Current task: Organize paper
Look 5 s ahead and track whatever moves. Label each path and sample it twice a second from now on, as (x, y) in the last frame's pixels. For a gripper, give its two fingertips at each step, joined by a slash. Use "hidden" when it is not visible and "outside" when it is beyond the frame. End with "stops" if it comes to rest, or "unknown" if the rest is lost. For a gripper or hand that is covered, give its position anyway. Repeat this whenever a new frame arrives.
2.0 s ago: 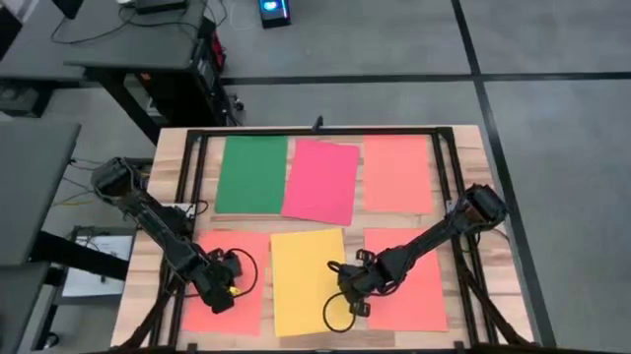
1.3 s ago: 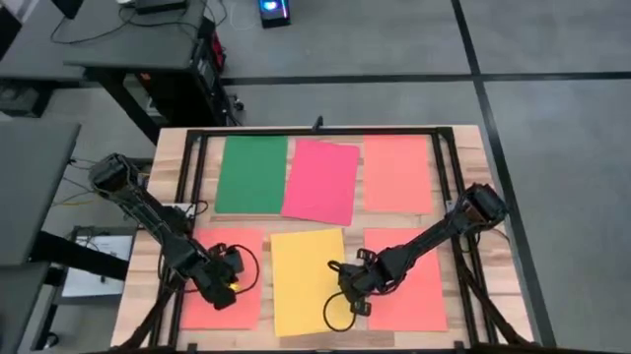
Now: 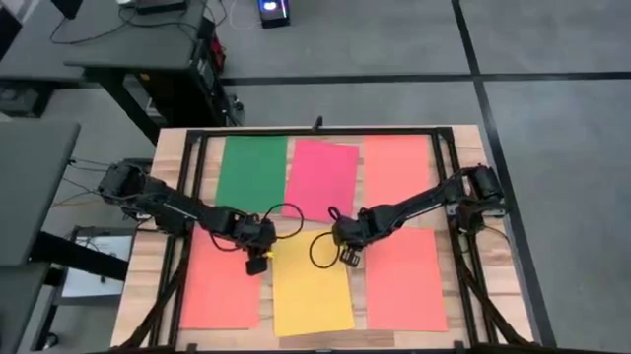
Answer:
left gripper: (270, 253)/(268, 255) (273, 250)/(271, 253) (275, 246)/(273, 249) (276, 245)/(274, 248) (276, 245)/(274, 248) (265, 268)/(262, 271) (260, 306)/(257, 309) (263, 319)/(260, 321) (266, 318)/(263, 320) stops
right gripper: (342, 244)/(344, 247) (340, 243)/(342, 246) (339, 243)/(341, 246) (339, 243)/(341, 246) (342, 242)/(344, 245) (350, 263)/(352, 266) (351, 300)/(353, 303) (350, 313)/(352, 316) stops

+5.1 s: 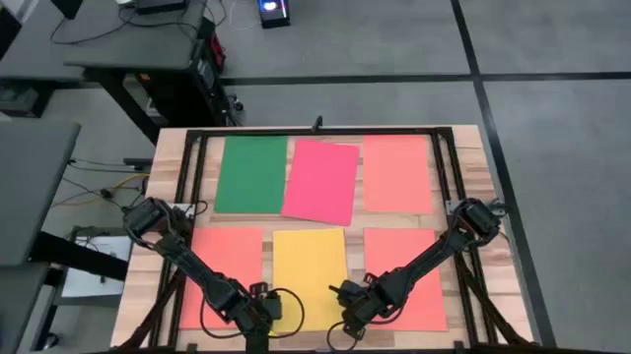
left gripper: (270, 318)/(267, 320) (267, 316)/(264, 318) (260, 312)/(257, 314) (260, 286)/(258, 288) (279, 215)/(277, 218) (271, 186)/(268, 189) (269, 176)/(266, 178) (270, 176)/(267, 178) (270, 176)/(267, 178) (266, 175)/(263, 177) (259, 176)/(256, 178)
right gripper: (349, 313)/(351, 316) (349, 310)/(351, 313) (353, 300)/(355, 303) (346, 260)/(348, 263) (343, 205)/(345, 208) (344, 198)/(346, 201) stops

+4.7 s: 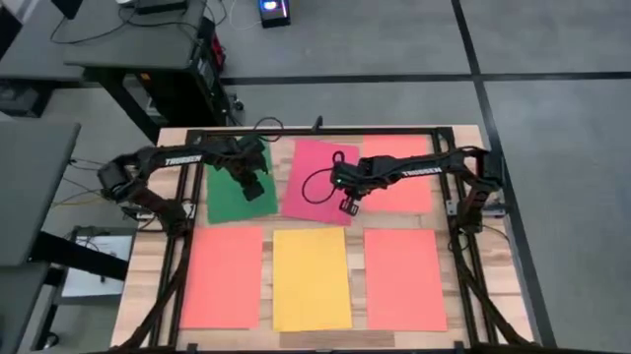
left gripper: (263, 174)/(260, 176) (256, 177)/(253, 179) (256, 179)/(253, 181) (256, 179)/(253, 181) (252, 180)/(249, 182) (250, 179)/(247, 181) (252, 177)/(249, 179) (253, 175)/(250, 177) (254, 175)/(251, 177) (258, 177)/(255, 179) (260, 177)/(257, 179)

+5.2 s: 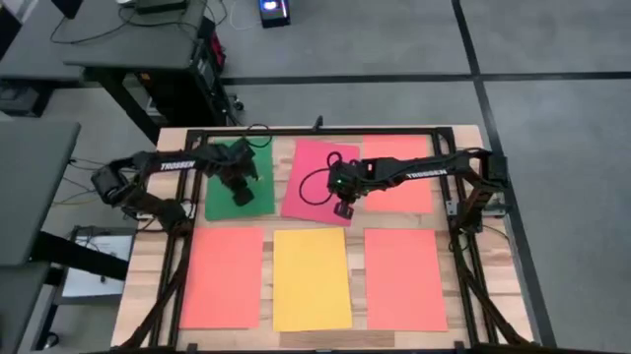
left gripper: (260, 177)/(257, 179) (256, 194)/(253, 196) (252, 208)/(249, 210) (248, 210)/(245, 212) (243, 210)/(240, 212) (239, 209)/(236, 211) (242, 209)/(239, 211) (264, 196)/(261, 198) (288, 176)/(285, 178) (293, 176)/(290, 178) (295, 189)/(292, 191)
right gripper: (338, 195)/(340, 198) (338, 195)/(340, 198) (338, 195)/(340, 198) (338, 196)/(340, 199) (337, 197)/(339, 200) (337, 197)/(339, 200) (337, 197)/(339, 200) (341, 189)/(343, 192) (348, 177)/(350, 180) (350, 181)/(352, 183) (350, 196)/(352, 199)

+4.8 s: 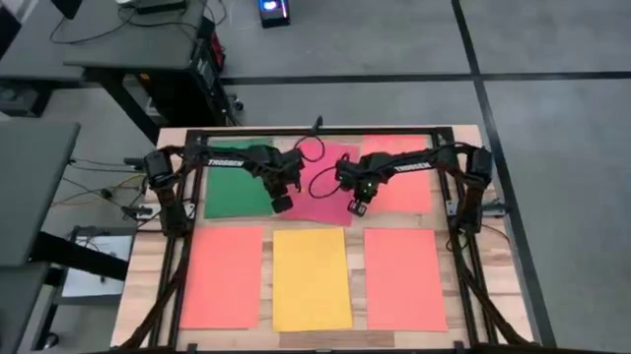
left gripper: (295, 187)/(292, 189) (295, 193)/(293, 195) (296, 197)/(294, 199) (297, 198)/(295, 200) (297, 198)/(295, 200) (306, 192)/(304, 195) (313, 197)/(311, 200) (314, 191)/(312, 194) (312, 179)/(310, 182) (318, 170)/(316, 173) (322, 167)/(320, 170)
right gripper: (351, 192)/(353, 195) (349, 202)/(351, 205) (348, 202)/(350, 205) (346, 202)/(348, 205) (346, 202)/(348, 205) (348, 176)/(350, 179) (349, 164)/(351, 167) (347, 160)/(349, 163) (345, 154)/(347, 157) (356, 158)/(358, 161) (359, 165)/(361, 168)

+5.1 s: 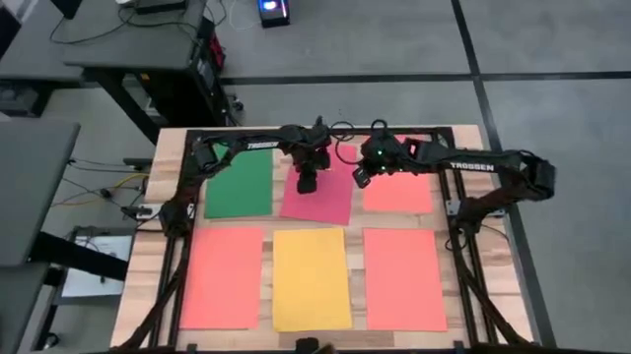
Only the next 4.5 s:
left gripper: (322, 167)/(320, 170) (319, 162)/(317, 165) (318, 162)/(316, 165) (317, 161)/(315, 164) (322, 171)/(320, 174) (324, 190)/(322, 193) (323, 198)/(321, 201) (324, 199)/(322, 202) (330, 193)/(328, 195) (335, 168)/(333, 171)
right gripper: (359, 166)/(361, 169) (359, 166)/(361, 169) (359, 166)/(361, 169) (359, 168)/(361, 171) (369, 194)/(371, 197) (387, 216)/(389, 219) (390, 217)/(392, 219) (389, 210)/(391, 213) (389, 203)/(391, 206) (389, 202)/(391, 205)

